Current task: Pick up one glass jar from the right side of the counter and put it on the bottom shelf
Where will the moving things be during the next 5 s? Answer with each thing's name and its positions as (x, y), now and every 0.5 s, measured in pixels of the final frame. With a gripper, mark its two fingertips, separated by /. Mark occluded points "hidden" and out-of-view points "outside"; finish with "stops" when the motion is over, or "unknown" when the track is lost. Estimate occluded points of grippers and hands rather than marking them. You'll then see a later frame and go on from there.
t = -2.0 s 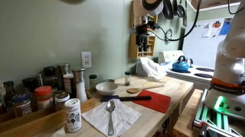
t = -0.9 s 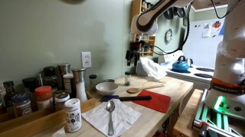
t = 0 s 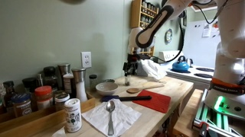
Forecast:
glass spice jar with black lid: (127, 78) (127, 78) (128, 78) (136, 70) (145, 62) (152, 53) (157, 45) (157, 39) (157, 34) (155, 32) (154, 34)
gripper: (133, 75)/(126, 76) (131, 77)/(125, 78) (131, 77)/(127, 78) (139, 69)/(135, 69) (147, 62)/(143, 63) (153, 55)/(149, 56) (160, 44)/(156, 44) (160, 42)/(155, 42) (158, 34)/(154, 33) (157, 32)/(153, 31) (155, 34)/(151, 34)

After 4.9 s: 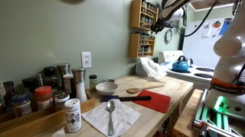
glass spice jar with black lid: (154, 33) (153, 35) (152, 35) (151, 35) (151, 35) (151, 36) (151, 36) (151, 37) (151, 37) (151, 37) (149, 37)

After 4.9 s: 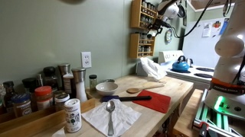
gripper: (155, 36)/(148, 33) (156, 36)/(149, 33) (157, 37)/(150, 33) (156, 37)/(149, 33) (154, 38)/(148, 34) (153, 38)/(148, 34) (151, 37)/(148, 35) (150, 36)/(149, 34) (151, 35)/(149, 34) (152, 38)/(149, 33) (153, 39)/(148, 34)

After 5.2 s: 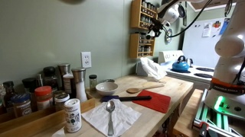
gripper: (153, 39)/(148, 34) (152, 38)/(148, 34) (153, 39)/(148, 34) (154, 38)/(149, 33) (157, 38)/(151, 34) (158, 35)/(151, 31) (156, 35)/(149, 31) (154, 34)/(148, 32) (153, 33)/(148, 32) (152, 33)/(148, 34) (150, 34)/(148, 36)

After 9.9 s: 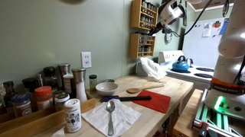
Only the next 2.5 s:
gripper: (150, 35)/(148, 35) (150, 35)/(147, 35) (152, 34)/(147, 35) (152, 34)/(148, 35) (155, 32)/(151, 32) (161, 30)/(159, 29)

